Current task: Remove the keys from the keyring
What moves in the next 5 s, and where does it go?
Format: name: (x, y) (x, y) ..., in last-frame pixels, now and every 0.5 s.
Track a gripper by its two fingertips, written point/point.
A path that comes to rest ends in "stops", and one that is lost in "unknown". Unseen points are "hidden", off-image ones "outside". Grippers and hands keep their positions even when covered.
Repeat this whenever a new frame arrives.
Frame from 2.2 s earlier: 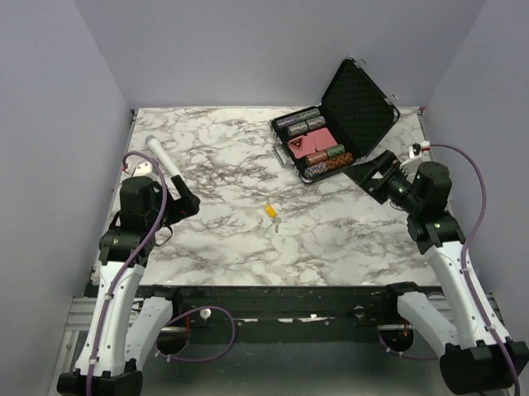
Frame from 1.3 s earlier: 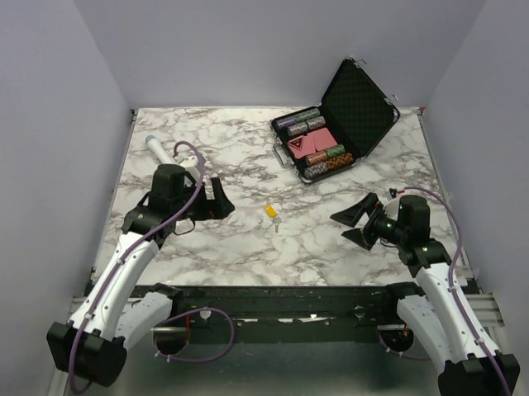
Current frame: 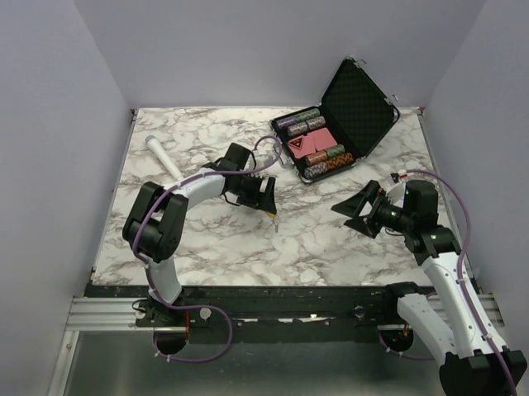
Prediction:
robot's left gripper: (260, 208)/(276, 212) (264, 208)/(276, 211) (269, 212)/(275, 214) (267, 207)/(282, 211) (274, 208)/(282, 210) (277, 211)/(277, 211) (273, 204)/(288, 208) (281, 208)/(293, 213) (285, 212)/(292, 214) (287, 215)/(289, 216) (287, 216)/(287, 216)

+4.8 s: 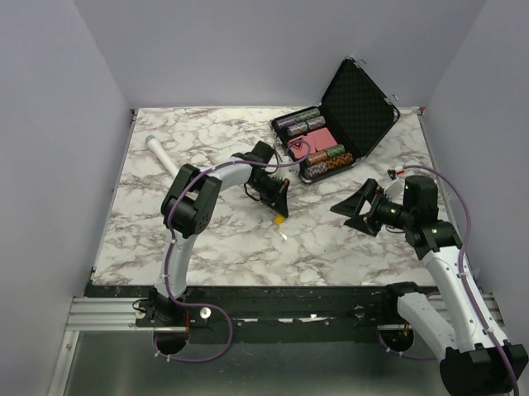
keyring with silver key and yellow tag: (280, 224) (281, 203) (286, 177) (276, 200) (281, 199) (286, 198) (279, 195) (269, 193) (272, 191) (276, 183) (279, 182)
robot's left gripper: (288, 216)/(288, 216) (290, 196)/(290, 196) (297, 162)/(297, 162) (291, 176)/(291, 176) (300, 172)/(300, 172) (300, 173)/(300, 173) (288, 176)/(288, 176) (273, 175)/(273, 175) (274, 163)/(274, 163) (279, 155)/(279, 155) (283, 153)/(283, 153)
robot's right gripper: (333, 208)/(345, 221) (333, 199)/(345, 213) (343, 176)/(342, 184) (370, 167)/(350, 161) (377, 113)/(361, 105) (373, 12)/(357, 11) (306, 135)/(288, 139) (310, 179)/(274, 171) (294, 189)/(259, 178) (292, 191)/(259, 182) (287, 189)/(264, 182)

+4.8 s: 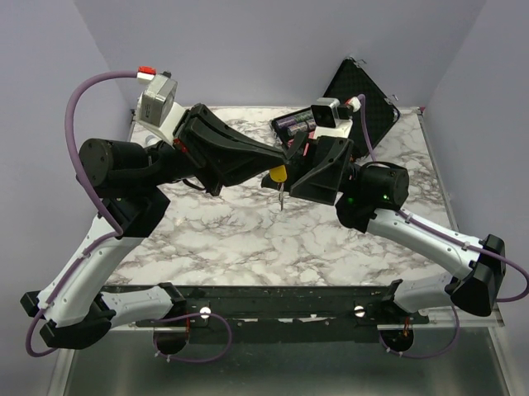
keyring with silver key and yellow tag: (279, 182) (279, 181) (279, 179) (277, 187) (274, 200) (277, 213) (281, 221) (285, 225) (286, 227) (283, 227) (281, 225)
robot's left gripper: (282, 153)/(282, 153) (282, 151)/(282, 151) (282, 151)/(282, 151) (269, 153)/(269, 153) (238, 159)/(244, 197) (241, 181)/(250, 209) (259, 201)/(265, 222) (270, 203)/(275, 219) (278, 210)/(280, 220) (281, 217)/(281, 217) (276, 218)/(276, 218)
robot's right gripper: (289, 190)/(263, 182) (284, 188)/(266, 183) (274, 187)/(270, 185) (273, 189)/(273, 189) (273, 192)/(273, 192) (273, 209)/(273, 209) (280, 219)/(280, 219) (280, 224)/(280, 224) (281, 223)/(281, 223) (282, 224)/(282, 224) (291, 222)/(290, 217)

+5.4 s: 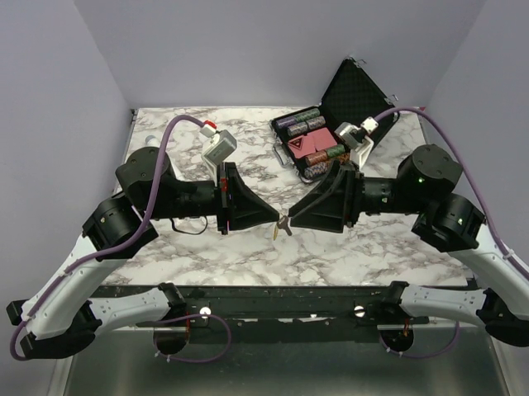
keyring with silver key and yellow tag: (282, 227) (284, 224) (288, 221) (291, 221) (291, 223) (289, 225) (292, 228) (297, 230) (293, 233) stops
robot's left gripper: (279, 216)/(279, 216) (280, 212)/(280, 212) (283, 207)/(283, 207) (289, 205)/(289, 205) (289, 206)/(289, 206) (288, 210)/(288, 210) (286, 217)/(286, 217) (272, 215)/(275, 226) (277, 217)/(278, 225) (282, 215)/(283, 221) (286, 213)/(287, 217)
robot's right gripper: (291, 220)/(289, 212) (286, 220)/(285, 212) (287, 216)/(286, 209) (291, 213)/(289, 207) (290, 210)/(289, 207) (289, 207)/(289, 207) (287, 214)/(287, 214) (294, 219)/(294, 219) (292, 222)/(292, 222) (287, 219)/(287, 219) (288, 219)/(288, 219)

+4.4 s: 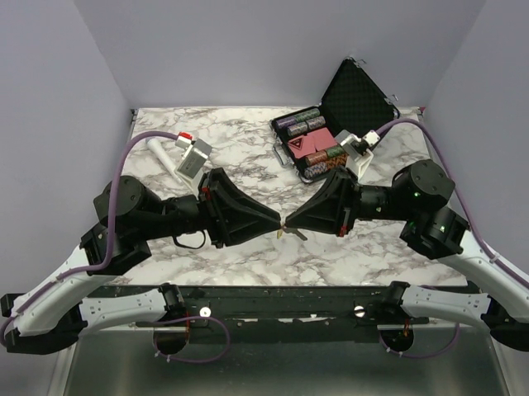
keyring with silver key and yellow tag: (289, 232) (291, 231) (292, 231) (294, 238) (295, 252) (294, 261) (293, 228) (260, 198) (268, 191) (280, 189) (279, 189)
robot's left gripper: (281, 215)/(282, 221) (284, 213)/(285, 217) (289, 217)/(289, 217) (292, 226)/(292, 226) (293, 243)/(293, 243) (289, 248)/(290, 259) (249, 191)/(263, 223) (221, 170)/(243, 189) (235, 179)/(244, 200) (245, 173)/(249, 186) (268, 173)/(271, 181)
robot's right gripper: (286, 219)/(286, 219) (288, 219)/(288, 219) (288, 220)/(288, 220) (290, 226)/(290, 226) (289, 240)/(289, 240) (287, 252)/(287, 252) (289, 218)/(289, 218) (258, 186)/(258, 186) (271, 177)/(271, 177) (278, 181)/(278, 181) (274, 181)/(274, 181)

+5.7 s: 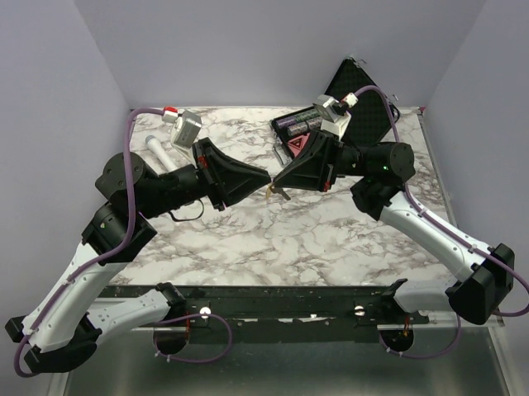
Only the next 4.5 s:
keyring with silver key and yellow tag: (276, 191) (274, 196) (274, 201) (273, 207) (276, 223) (276, 236) (277, 243) (277, 235) (274, 216) (282, 216)
robot's left gripper: (268, 173)/(270, 176) (269, 177)/(270, 179) (270, 179)/(270, 179) (268, 198)/(268, 198) (271, 213)/(271, 213) (273, 229)/(273, 229) (273, 238)/(273, 238) (273, 228)/(276, 243) (246, 207)/(256, 232) (238, 196)/(253, 208)
robot's right gripper: (273, 182)/(273, 182) (273, 181)/(273, 181) (273, 182)/(273, 182) (269, 198)/(269, 198) (271, 214)/(271, 214) (272, 230)/(272, 230) (272, 238)/(272, 238) (271, 238)/(271, 238) (272, 199)/(272, 199) (282, 202)/(282, 202)

